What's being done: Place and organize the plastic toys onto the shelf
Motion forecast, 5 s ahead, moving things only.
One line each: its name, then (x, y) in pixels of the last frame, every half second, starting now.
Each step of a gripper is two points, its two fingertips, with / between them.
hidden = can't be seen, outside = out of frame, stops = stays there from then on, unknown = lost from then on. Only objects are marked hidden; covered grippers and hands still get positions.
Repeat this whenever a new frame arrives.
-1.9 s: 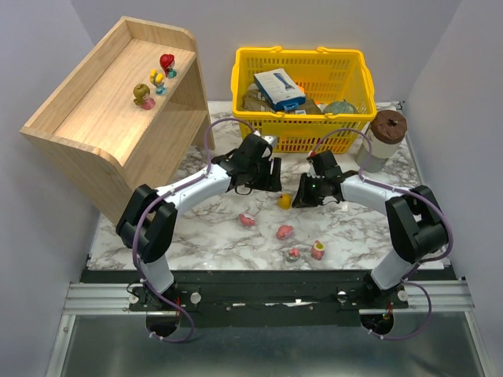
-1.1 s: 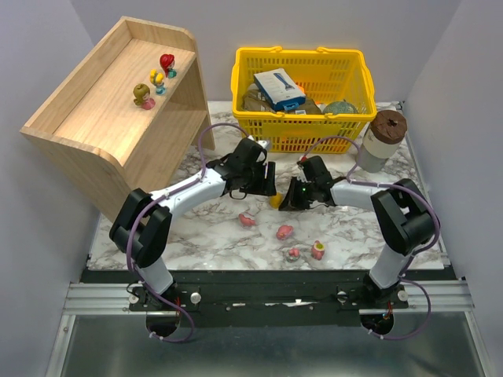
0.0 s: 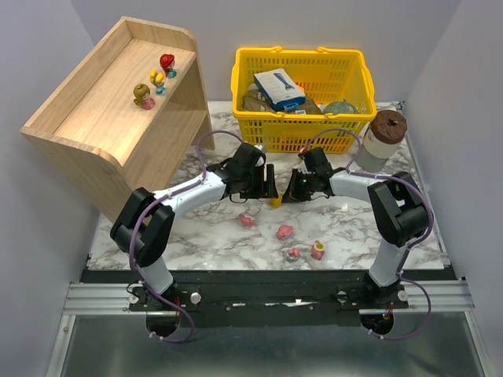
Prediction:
yellow figurine: (276, 201) (273, 203) (272, 203) hidden (270, 203) (270, 201) (270, 196) (268, 181) (266, 167) (268, 165) (268, 162)
robot's left gripper: (259, 197)/(277, 196) (263, 200)/(280, 200) (266, 204)/(282, 206) (262, 200)/(278, 202) (263, 201)/(278, 203) (265, 200)/(276, 201) (266, 186)/(277, 189) (257, 151)/(268, 156) (260, 161)/(269, 169) (264, 163)/(272, 170) (265, 159)/(273, 166)
robot's right gripper: (282, 201)/(282, 201) (279, 208)/(279, 208) (283, 208)/(284, 209) (291, 203)/(297, 205) (291, 202)/(298, 205) (292, 201)/(300, 204) (295, 200)/(305, 202) (291, 179)/(305, 175) (274, 183)/(284, 161) (260, 184)/(266, 166) (259, 174)/(263, 162)

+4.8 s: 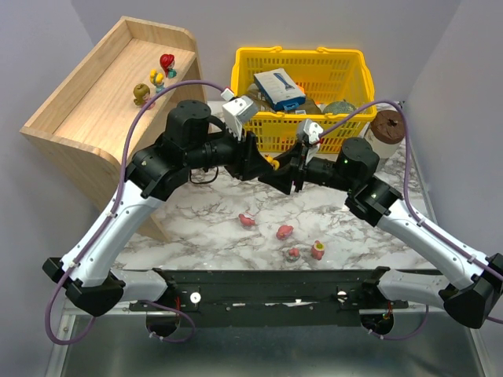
yellow figurine: (270, 164) (267, 159) (264, 155) (264, 151) (233, 118) hidden hidden hidden (134, 119) (132, 118) (127, 115)
robot's left gripper: (265, 160)/(273, 168) (262, 157)/(272, 165) (258, 149)/(274, 157) (260, 145)/(271, 150) (229, 107)/(241, 111) (161, 92)/(177, 96) (139, 115)/(155, 117) (134, 112)/(149, 113) (123, 112)/(139, 114) (123, 110)/(139, 113) (118, 110)/(134, 113)
robot's right gripper: (259, 176)/(264, 164) (257, 173)/(262, 161) (253, 167)/(260, 156) (253, 162)/(261, 153) (250, 169)/(265, 151) (256, 179)/(273, 164) (256, 183)/(273, 169) (254, 182)/(271, 168) (253, 184)/(269, 169) stops

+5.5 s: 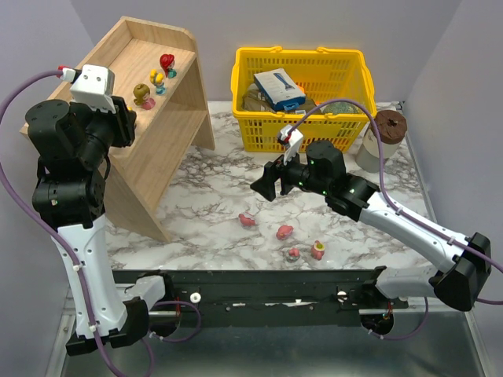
robot's left gripper: (118, 110)/(134, 112) (118, 108)/(134, 111) (113, 108)/(139, 111) (98, 110)/(133, 111) (93, 105)/(132, 105) (138, 94)/(169, 107) (198, 103)/(218, 116) (227, 114)/(247, 133) (241, 124)/(262, 142) (230, 122)/(255, 139) (224, 118)/(253, 138)
robot's right gripper: (251, 185)/(267, 171) (251, 187)/(266, 172) (250, 186)/(266, 172) (249, 185)/(264, 170) (247, 185)/(263, 171) (250, 193)/(266, 180) (247, 215)/(261, 201) (244, 225)/(254, 218) (237, 229)/(246, 225) (241, 223)/(254, 210) (235, 226)/(245, 206)

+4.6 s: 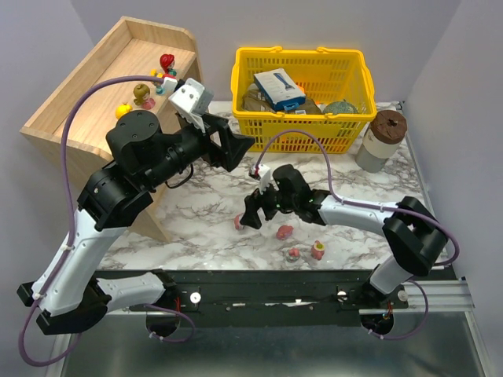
pink and white toy: (241, 221) hidden hidden (233, 210) (221, 188) hidden hidden hidden hidden hidden hidden
robot's left gripper: (228, 120)/(254, 138) (222, 117)/(252, 137) (220, 119)/(250, 139) (213, 118)/(245, 137) (184, 115)/(219, 130) (170, 115)/(207, 131) (157, 116)/(195, 132) (155, 118)/(192, 134) (150, 121)/(188, 136) stops
robot's right gripper: (240, 222)/(253, 206) (234, 231)/(243, 210) (233, 234)/(242, 216) (232, 228)/(240, 216) (197, 183)/(206, 169) (160, 185)/(170, 170) (149, 190)/(161, 175) (146, 189)/(160, 174) (146, 189)/(160, 174) (145, 192)/(162, 172) (162, 199)/(180, 175)

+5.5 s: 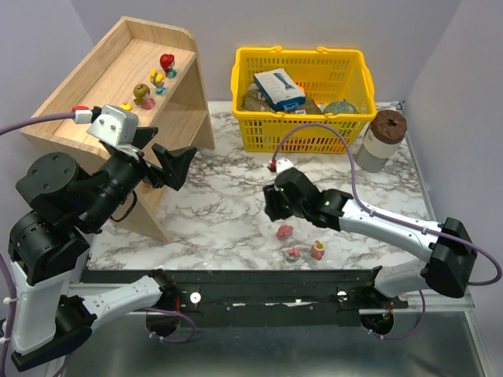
robot's left gripper: (160, 128)/(196, 146) (170, 130)/(205, 149) (176, 129)/(210, 148) (172, 129)/(207, 148) (148, 121)/(187, 137) (147, 121)/(186, 135) (147, 120)/(186, 134) (145, 121)/(185, 135) (143, 122)/(183, 136) (141, 123)/(181, 135) (139, 122)/(179, 135)
robot's right gripper: (265, 211)/(277, 205) (277, 230)/(301, 223) (273, 235)/(295, 226) (270, 229)/(286, 222) (221, 174)/(237, 165) (189, 158)/(202, 146) (181, 162)/(193, 149) (173, 163)/(185, 150) (169, 162)/(181, 148) (164, 161)/(176, 147) (161, 160)/(174, 146)

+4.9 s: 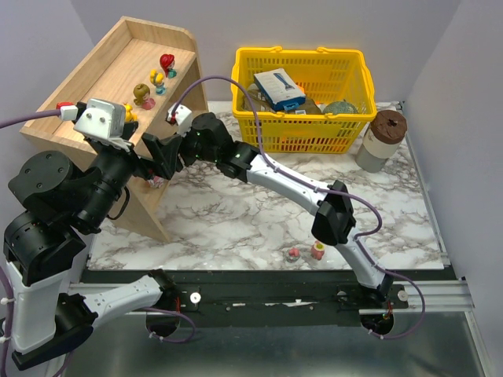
robot's left gripper: (140, 122)/(180, 135) (139, 123)/(179, 135) (139, 122)/(180, 135) (140, 122)/(181, 134) (139, 122)/(179, 134) (137, 123)/(177, 135) (155, 125)/(193, 141) (169, 125)/(205, 143) (164, 126)/(201, 144) (158, 128)/(195, 146) (157, 131)/(193, 149)
robot's right gripper: (162, 160)/(174, 146) (161, 159)/(174, 145) (161, 160)/(177, 142) (161, 160)/(178, 142) (163, 159)/(181, 138) (191, 160)/(212, 139) (271, 225)/(297, 215) (284, 252)/(307, 244) (285, 254)/(296, 250) (253, 232)/(263, 225) (235, 227)/(243, 217)

